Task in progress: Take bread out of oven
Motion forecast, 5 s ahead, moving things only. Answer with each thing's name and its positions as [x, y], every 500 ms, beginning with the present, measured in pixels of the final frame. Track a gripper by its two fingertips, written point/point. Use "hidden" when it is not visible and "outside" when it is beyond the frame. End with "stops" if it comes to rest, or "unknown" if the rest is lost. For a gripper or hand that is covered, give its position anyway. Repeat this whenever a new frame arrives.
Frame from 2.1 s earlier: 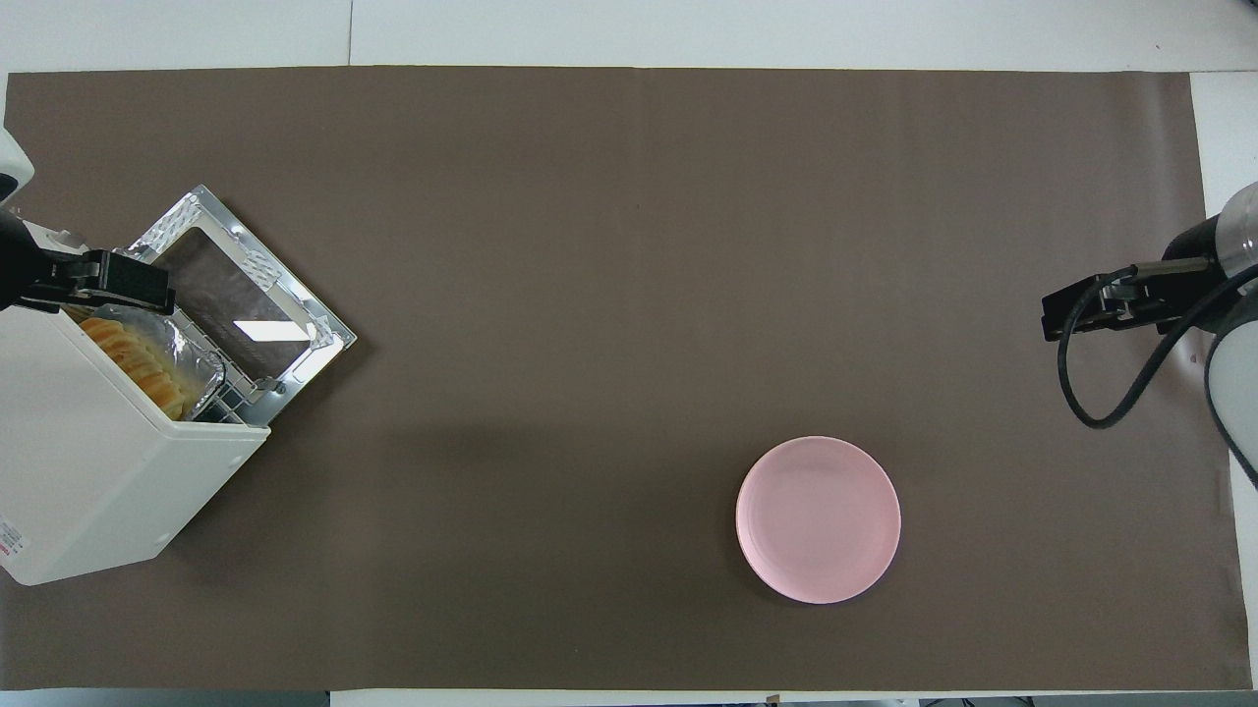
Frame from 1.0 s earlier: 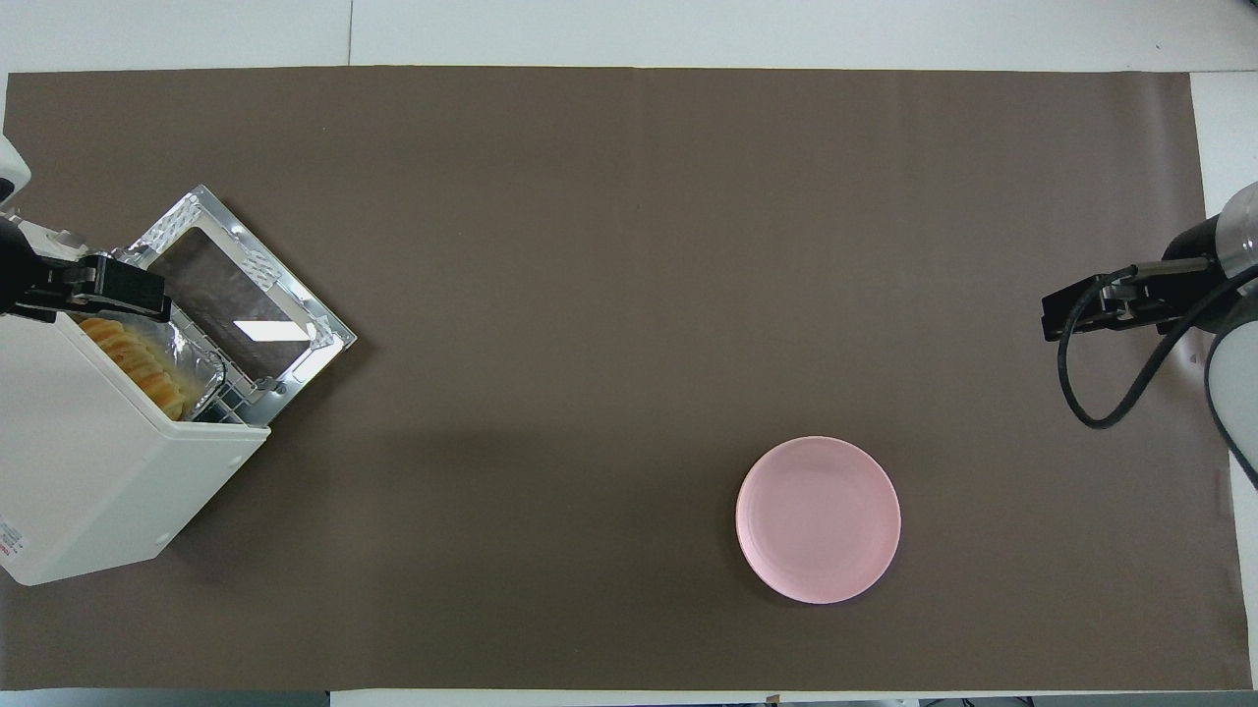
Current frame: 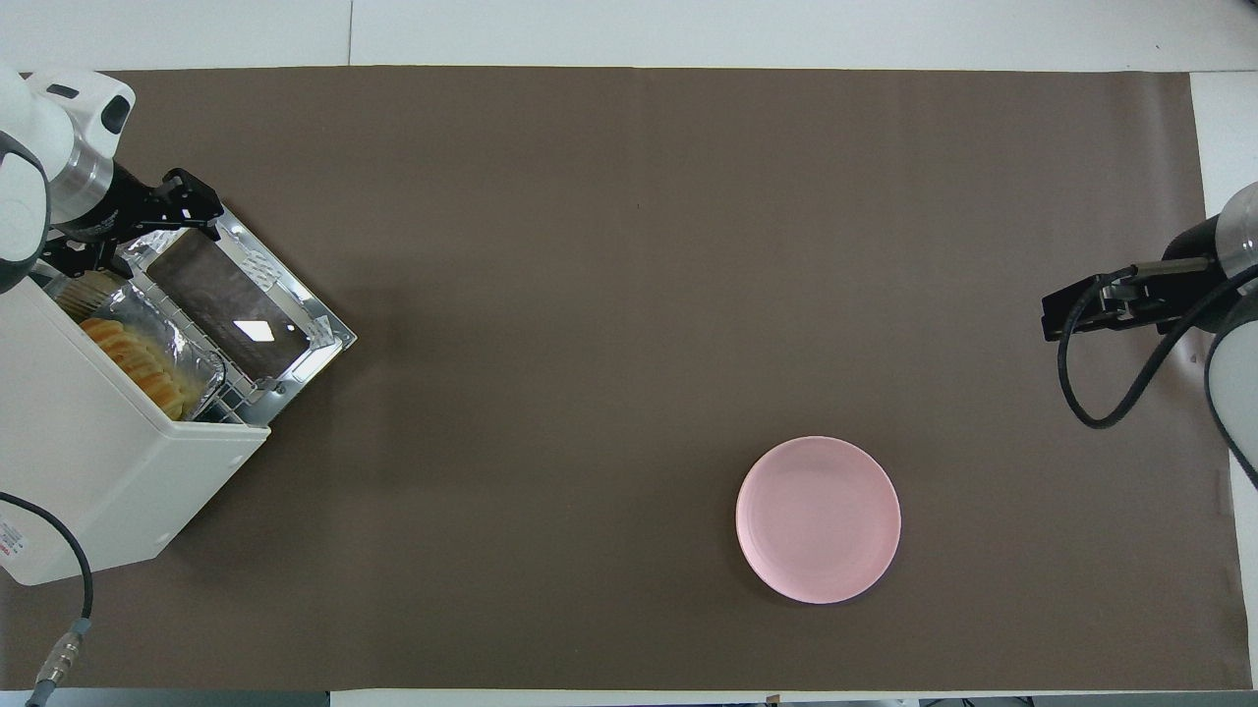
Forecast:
aluminium foil tray: [142, 355] [142, 355] [142, 355] [143, 354] [197, 326] [347, 303] [578, 327] [635, 336] [647, 346] stops
golden bread loaf: [134, 365] [134, 365] [134, 365] [135, 364] [189, 332] [311, 298] hidden [620, 342] [631, 352] stops
robot's left gripper: [203, 228]/[124, 267] [215, 259]/[141, 302] [220, 278]/[153, 317] [207, 314]/[188, 325] [262, 278]/[260, 278] [480, 273]/[479, 273] [635, 328]/[633, 328] [687, 350]/[684, 349] [707, 343]/[649, 340] [512, 258]/[427, 274] [208, 272]/[113, 305]
robot's right gripper: [1158, 321]/[1052, 327] [1158, 321]/[1052, 327] [1158, 321]/[1052, 327] [1158, 321]/[1052, 327] [1158, 321]/[1052, 327] [1158, 321]/[1052, 327] [1158, 321]/[1052, 327] [1158, 321]/[1052, 327] [1157, 324]/[1051, 331] [966, 300]/[874, 309] [773, 323]/[695, 317]

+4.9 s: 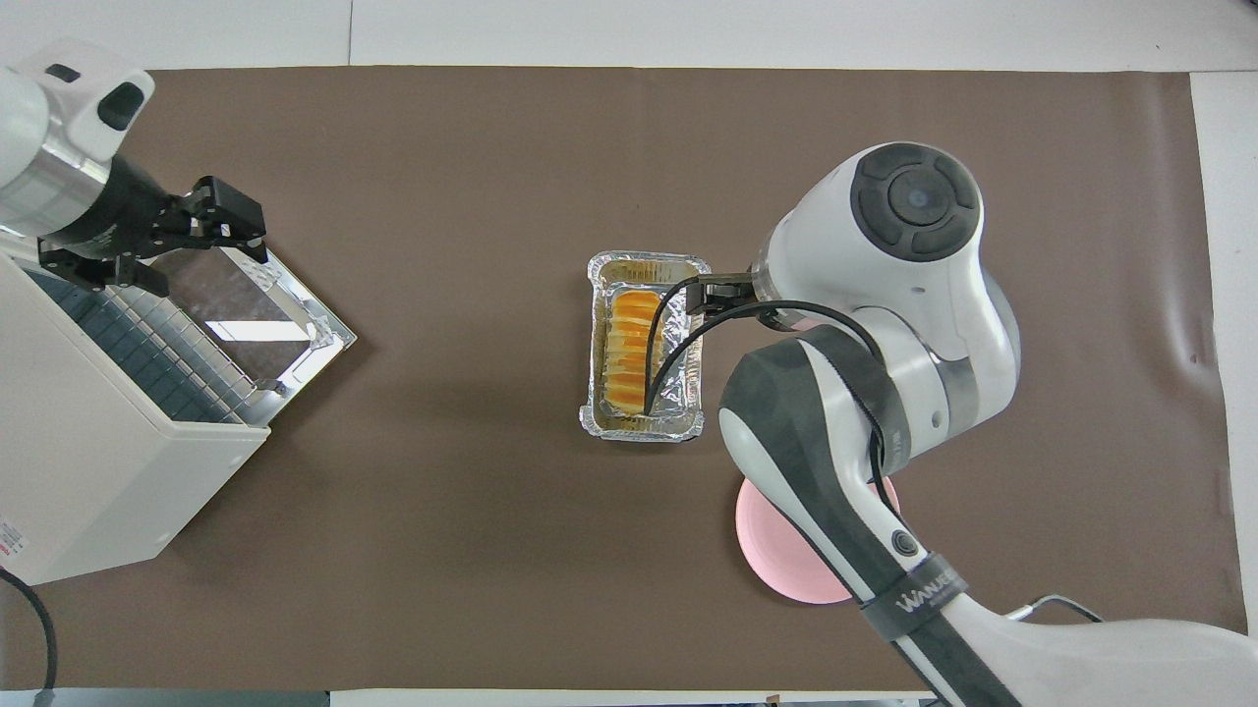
aluminium foil tray: [647, 346] [647, 346] [647, 346] [652, 337] [710, 333] [788, 329] [814, 328] stops
golden bread loaf: [631, 352] [631, 352] [631, 352] [640, 345] [696, 340] [771, 335] [796, 334] stops
robot's left gripper: [256, 250]/[163, 282] [169, 351]/[66, 377] [166, 359]/[62, 381] [143, 362]/[33, 374] [136, 350]/[24, 361] stops
robot's right gripper: [791, 313]/[710, 310] [741, 351]/[671, 337] [719, 375]/[679, 364] [698, 364]/[697, 363] [818, 316]/[817, 316] [863, 337]/[862, 337] [888, 317]/[845, 317] [840, 306]/[773, 301] [840, 310]/[776, 303] [822, 323]/[774, 319] [812, 321]/[802, 320]

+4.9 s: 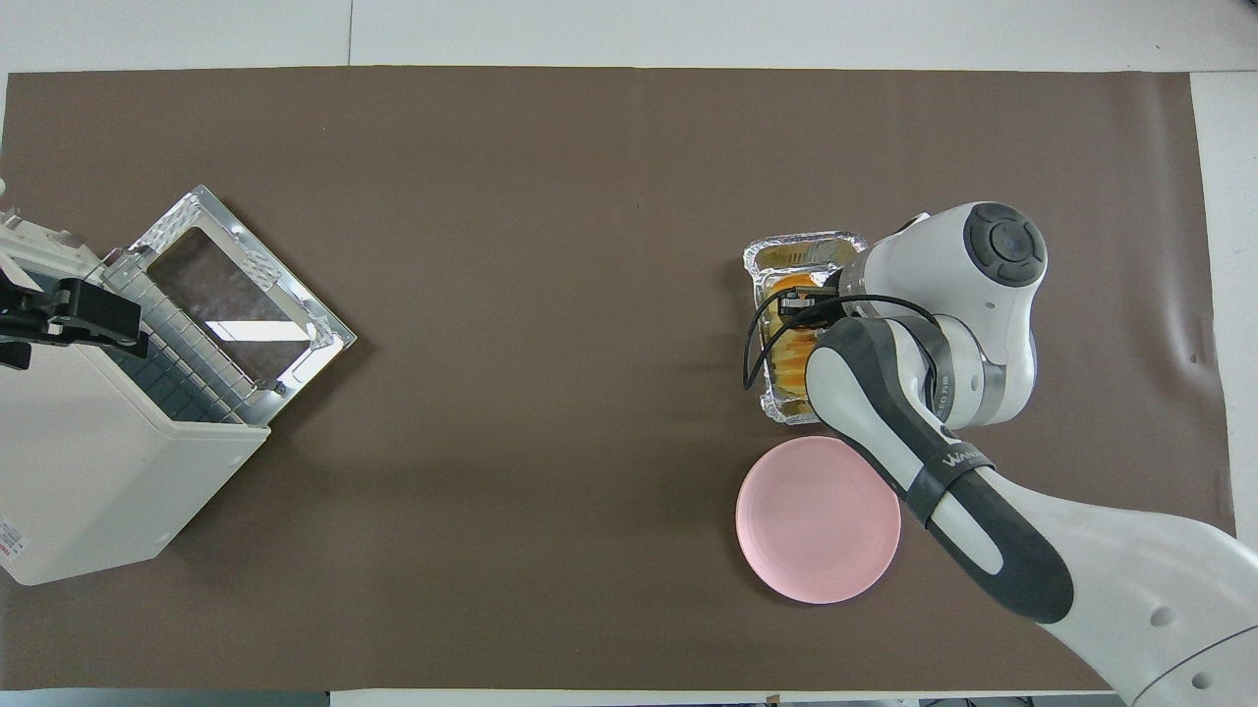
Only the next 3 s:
golden bread loaf: [796, 334] [838, 338] [857, 443] [843, 510] [823, 516] stops
robot's right gripper: [806, 322]/[793, 321] [855, 350]/[848, 350] [857, 476]/[850, 475] [842, 515]/[836, 516] [824, 501]/[817, 501] [847, 473]/[789, 472] [979, 370]/[889, 374]

